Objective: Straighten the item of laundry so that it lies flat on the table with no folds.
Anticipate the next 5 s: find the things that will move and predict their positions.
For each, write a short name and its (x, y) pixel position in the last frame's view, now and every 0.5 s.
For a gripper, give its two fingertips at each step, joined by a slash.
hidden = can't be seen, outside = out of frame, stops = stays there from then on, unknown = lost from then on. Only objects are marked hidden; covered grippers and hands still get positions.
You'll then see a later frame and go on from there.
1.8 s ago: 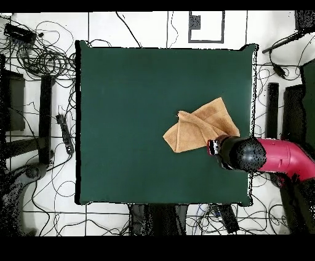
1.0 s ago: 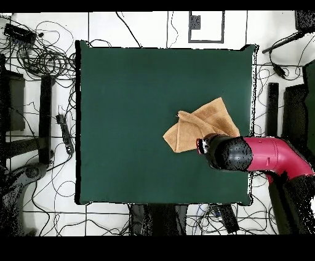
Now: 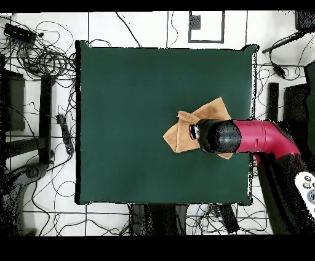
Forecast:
gripper: (196, 128)/(206, 126) (194, 118)/(205, 116) (198, 111)/(208, 110) (199, 107)/(209, 107) (197, 105)/(208, 104) (200, 103)/(210, 102) (205, 103)/(215, 102) (204, 104)/(215, 104) (203, 109)/(213, 109) (202, 115)/(212, 115) (201, 117)/(210, 117)

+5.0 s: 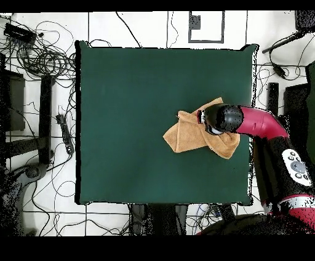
gripper: (201, 117)/(210, 117) (200, 119)/(209, 119) (200, 119)/(209, 119) (200, 119)/(209, 119) (200, 117)/(210, 117) (201, 117)/(210, 117) (201, 117)/(210, 117) (201, 117)/(210, 117) (201, 117)/(210, 117) (201, 122)/(211, 122) (199, 129)/(208, 129)

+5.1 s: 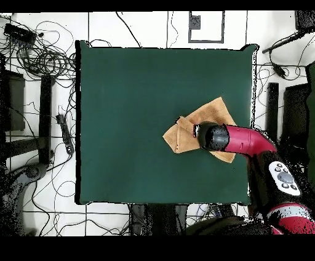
gripper: (199, 129)/(208, 128) (199, 128)/(209, 128) (199, 128)/(208, 129) (200, 128)/(209, 129) (200, 129)/(209, 130) (200, 129)/(209, 130) (200, 129)/(209, 131) (200, 131)/(209, 132) (200, 137)/(210, 138) (201, 146)/(211, 148) (202, 147)/(211, 149)

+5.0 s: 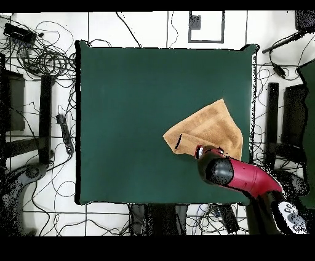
orange towel: (208, 135) (208, 135) (208, 136) (207, 137) (207, 137) (208, 137) (212, 139) (216, 141) stops
gripper: (202, 147)/(211, 149) (202, 148)/(211, 149) (200, 149)/(210, 150) (195, 149)/(204, 150) (195, 149)/(204, 150) (195, 149)/(204, 150) (203, 152)/(212, 154) (206, 156)/(215, 158) stops

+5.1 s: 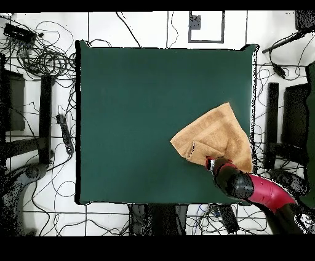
gripper: (207, 157)/(216, 158) (207, 157)/(216, 158) (208, 163)/(217, 163) (208, 172)/(217, 173) (204, 176)/(213, 176) (203, 178)/(212, 178) (204, 179)/(214, 179) (205, 178)/(214, 178) (207, 171)/(216, 172) (207, 163)/(217, 163) (207, 163)/(217, 163)

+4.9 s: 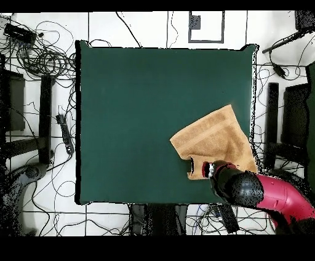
gripper: (207, 163)/(217, 164) (206, 154)/(217, 154) (206, 142)/(216, 142) (202, 140)/(212, 140) (194, 141)/(203, 140) (188, 141)/(197, 140) (185, 142)/(194, 141) stops

